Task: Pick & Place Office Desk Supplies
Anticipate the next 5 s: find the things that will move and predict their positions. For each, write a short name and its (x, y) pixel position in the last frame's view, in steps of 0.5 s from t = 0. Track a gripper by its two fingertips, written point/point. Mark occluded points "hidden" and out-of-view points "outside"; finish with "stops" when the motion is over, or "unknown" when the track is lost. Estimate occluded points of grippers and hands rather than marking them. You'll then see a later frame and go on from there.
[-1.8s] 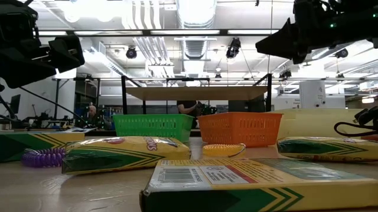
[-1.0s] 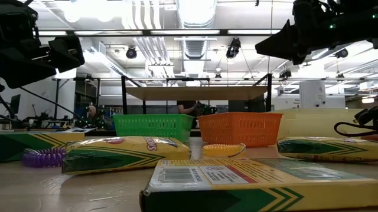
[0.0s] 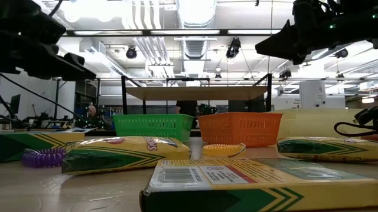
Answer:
blue wrist strap loop: hidden hidden hidden hidden hidden hidden hidden hidden hidden (100, 131) (107, 101)
robot's left gripper: (94, 75)/(83, 73) (97, 85)/(88, 83) (98, 104)/(90, 104) (96, 120)/(89, 123) (99, 123)/(94, 126) (96, 135)/(90, 140) (95, 142)/(89, 143) (94, 142)/(89, 143) (92, 142)/(92, 142) (99, 129)/(99, 129) (111, 88)/(111, 88)

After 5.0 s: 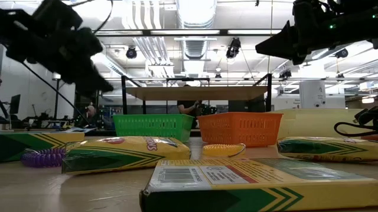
blue wrist strap loop: (107, 101) (136, 67) (183, 78) (216, 86) (225, 83) (231, 76) (254, 107) (265, 133) (263, 136) (256, 114) (252, 133)
orange plastic basket: (240, 129) (240, 129) (240, 129) (240, 129) (240, 129) (240, 129) (247, 128) (254, 127) stops
robot's left gripper: (111, 88)/(111, 88) (134, 55)/(134, 55) (175, 64)/(175, 64) (215, 77)/(215, 77) (216, 75)/(216, 75) (208, 54)/(208, 54) (244, 97)/(243, 96) (253, 115)/(253, 115) (251, 121)/(250, 116) (245, 96)/(243, 88) (239, 117)/(237, 114)

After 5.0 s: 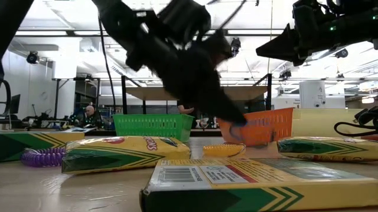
blue wrist strap loop: (252, 133) (251, 139) (251, 145) stops
orange plastic basket: (256, 127) (256, 127) (256, 127) (256, 127) (256, 127) (253, 125) (247, 125) (243, 126) (239, 128) stops
robot's left gripper: (239, 117)/(237, 114) (237, 128)/(236, 126) (246, 94)/(245, 96) (238, 101)/(241, 102) (236, 107)/(238, 108) (232, 112)/(234, 113) (232, 113)/(233, 114) (222, 123)/(222, 123) (222, 101)/(222, 101) (220, 33)/(217, 31) (135, 8)/(129, 5)

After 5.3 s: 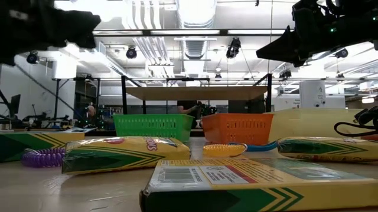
robot's left gripper: (98, 17)/(91, 14) (93, 26)/(85, 23) (92, 45)/(85, 43) (92, 48)/(84, 47) (73, 12)/(61, 6) (60, 6)/(46, 2) (57, 5)/(44, 2) (57, 4)/(44, 3) stops
robot's right gripper: (256, 55)/(256, 56) (256, 54)/(256, 56) (255, 54)/(256, 56) (255, 54)/(256, 56) (255, 54)/(256, 56) (256, 54)/(256, 56) (255, 54)/(256, 56) (255, 54)/(256, 56) (255, 51)/(255, 53) (259, 60)/(257, 61) (255, 98)/(251, 97)

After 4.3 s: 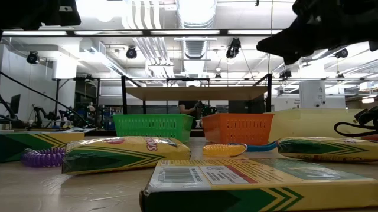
blue wrist strap loop: (252, 146) (252, 146) (252, 146) (252, 146) (253, 147) (254, 147) (253, 146) (250, 100) (279, 63) (313, 91) hidden
robot's left gripper: (57, 4)/(44, 3) (57, 5)/(44, 5) (57, 7)/(43, 6) (56, 12)/(42, 11) (52, 25)/(37, 25) (49, 33)/(34, 33) (49, 33)/(34, 33) (48, 36)/(33, 36) stops
robot's right gripper: (257, 47)/(256, 49) (253, 70)/(250, 70) (263, 116)/(259, 115) (279, 121)/(266, 120) (286, 152)/(269, 148) (280, 153)/(272, 150) (272, 150)/(272, 150) (259, 92)/(259, 92) (289, 45)/(289, 45) (316, 90)/(316, 90) (307, 114)/(307, 114)

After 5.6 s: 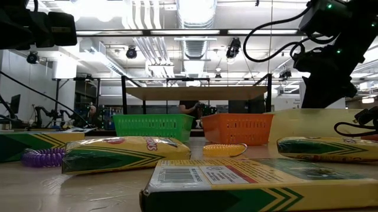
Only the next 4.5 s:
robot's left gripper: (47, 38)/(33, 38) (47, 37)/(33, 38) (47, 38)/(33, 38) (47, 38)/(33, 38) (47, 38)/(32, 39) (47, 39)/(32, 40) (47, 39)/(32, 40) (47, 39)/(32, 39) (49, 32)/(35, 32) (81, 33)/(72, 29)
robot's right gripper: (303, 114)/(308, 115) (298, 109)/(304, 112) (266, 67)/(268, 73) (240, 51)/(241, 56) (220, 87)/(221, 89) stops

